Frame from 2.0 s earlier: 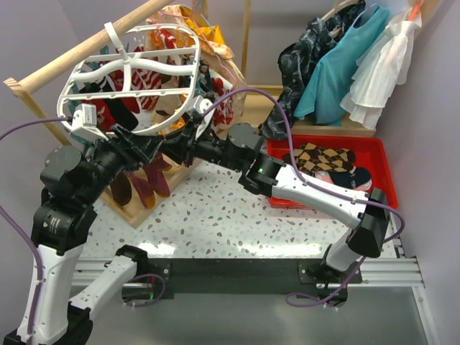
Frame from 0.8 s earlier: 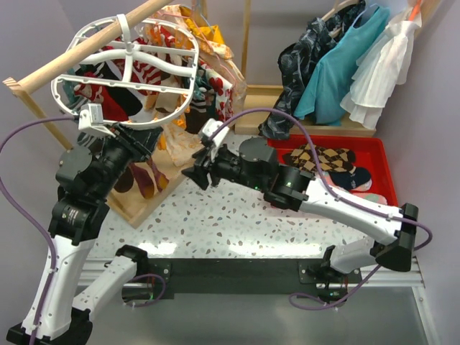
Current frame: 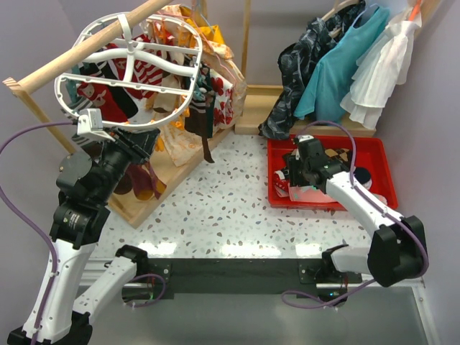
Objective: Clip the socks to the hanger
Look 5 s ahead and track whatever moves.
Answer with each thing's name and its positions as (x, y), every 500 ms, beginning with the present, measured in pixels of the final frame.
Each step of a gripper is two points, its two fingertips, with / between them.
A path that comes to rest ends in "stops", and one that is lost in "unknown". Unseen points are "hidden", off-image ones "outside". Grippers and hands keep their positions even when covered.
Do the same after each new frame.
brown argyle sock: (318, 162) (318, 162) (315, 161) (311, 160) (299, 163) (296, 171) (296, 171) (294, 170) (292, 164) (250, 166) (194, 172)
robot's right gripper: (292, 181)/(302, 180) (292, 188)/(300, 188) (295, 169)/(305, 168) (305, 165)/(305, 165) (299, 163)/(299, 163) (303, 174)/(315, 176) (287, 180)/(295, 179) (287, 184)/(291, 183) (289, 172)/(289, 172) (255, 156)/(255, 156) (197, 157)/(197, 157)

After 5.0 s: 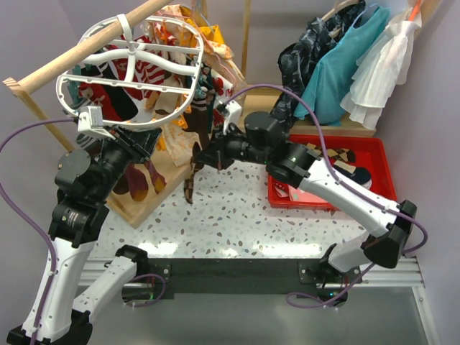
brown argyle sock: (193, 172) (182, 177) (176, 180) (174, 180) (170, 179) (170, 168) (174, 165) (172, 160) (175, 160) (172, 167) (166, 174)
robot's left gripper: (154, 129)/(159, 128) (154, 128)/(159, 128) (155, 129)/(159, 128) (155, 129)/(159, 129) (154, 129)/(158, 129) (143, 131)/(160, 131) (137, 136)/(158, 139) (137, 145)/(161, 152) (133, 145)/(157, 152) (145, 135)/(166, 141) (153, 132)/(172, 137)
robot's right gripper: (197, 157)/(197, 157) (170, 163)/(170, 163) (164, 158)/(164, 158) (162, 155)/(162, 155) (159, 154)/(159, 154) (156, 154)/(164, 148) (204, 136)/(214, 128) (187, 129)/(193, 115) (181, 127)/(184, 115) (180, 125)/(181, 122) (175, 131)/(177, 127)

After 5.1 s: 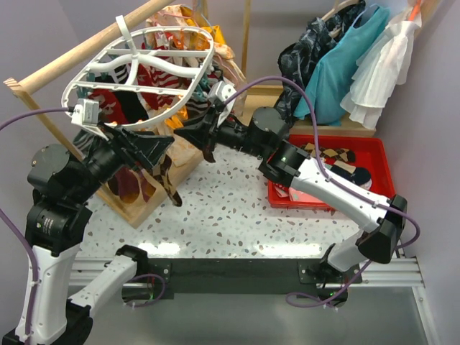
white oval clip hanger: (138, 78) (136, 76) (136, 74) (141, 71) (141, 70) (133, 69) stops
brown argyle sock: (165, 175) (151, 173) (153, 170) (155, 171) (148, 176) (148, 170) (144, 174) stops
robot's left gripper: (153, 132)/(171, 137) (153, 135)/(168, 134) (154, 133)/(165, 130) (157, 131)/(165, 127) (158, 128)/(164, 124) (157, 122)/(159, 120) stops
robot's right gripper: (174, 131)/(176, 127) (165, 138)/(167, 135) (160, 140)/(162, 136) (160, 141)/(162, 137) (160, 142)/(162, 138) (165, 163)/(171, 152) (257, 148)/(271, 141) (287, 160)/(298, 157) (283, 160)/(293, 157) (291, 161)/(291, 161) (290, 144)/(290, 144)

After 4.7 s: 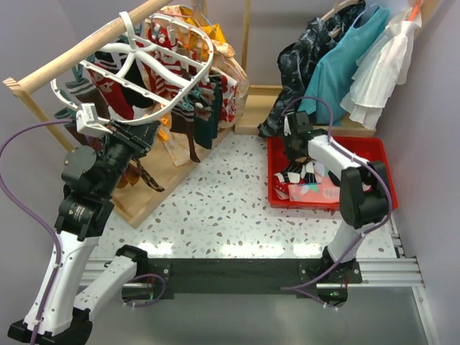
brown argyle sock: (313, 155) (309, 158) (306, 162) (306, 162) (306, 162) (306, 162) (305, 161) (302, 163) (300, 167) stops
robot's right gripper: (291, 157)/(291, 157) (286, 152)/(286, 152) (284, 178)/(290, 178) (286, 177)/(291, 176) (289, 175)/(294, 175) (289, 180)/(292, 179) (290, 174)/(290, 174) (282, 187)/(286, 186) stops

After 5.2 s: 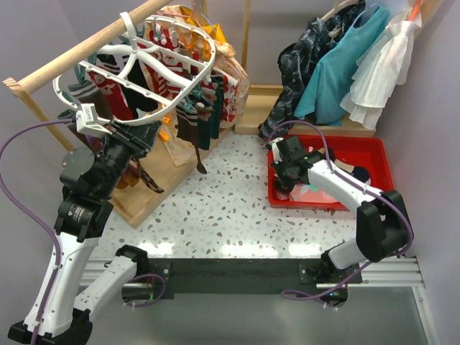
brown argyle sock: (297, 168) (289, 161) (234, 176) (214, 166) (194, 162) (180, 160) (182, 167) (180, 170) (177, 170) (178, 170) (153, 155)
robot's left gripper: (155, 123)/(158, 121) (155, 123)/(158, 122) (157, 122)/(160, 121) (157, 122)/(160, 121) (157, 121)/(161, 120) (157, 121)/(160, 120) (156, 120)/(159, 120) (154, 122)/(158, 121) (152, 123)/(160, 122) (141, 124)/(160, 123) (96, 155)/(125, 157)
robot's right gripper: (285, 183)/(285, 183) (275, 156)/(275, 156) (221, 158)/(221, 158) (191, 148)/(191, 148) (181, 139)/(181, 139) (176, 138)/(176, 138) (169, 140)/(169, 140) (167, 142)/(167, 142) (164, 141)/(164, 141) (165, 142)/(172, 140) (241, 144)/(268, 132)

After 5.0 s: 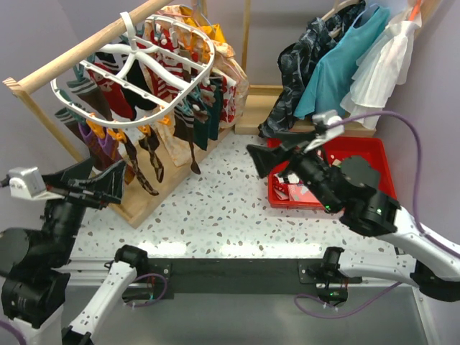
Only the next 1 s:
brown argyle sock: (153, 155) (169, 169) (161, 166)
robot's left gripper: (92, 158)/(122, 161) (52, 207)/(87, 208) (61, 203)/(96, 199)
robot's right gripper: (248, 144)/(275, 133) (301, 171)/(330, 162) (320, 179)/(350, 172)

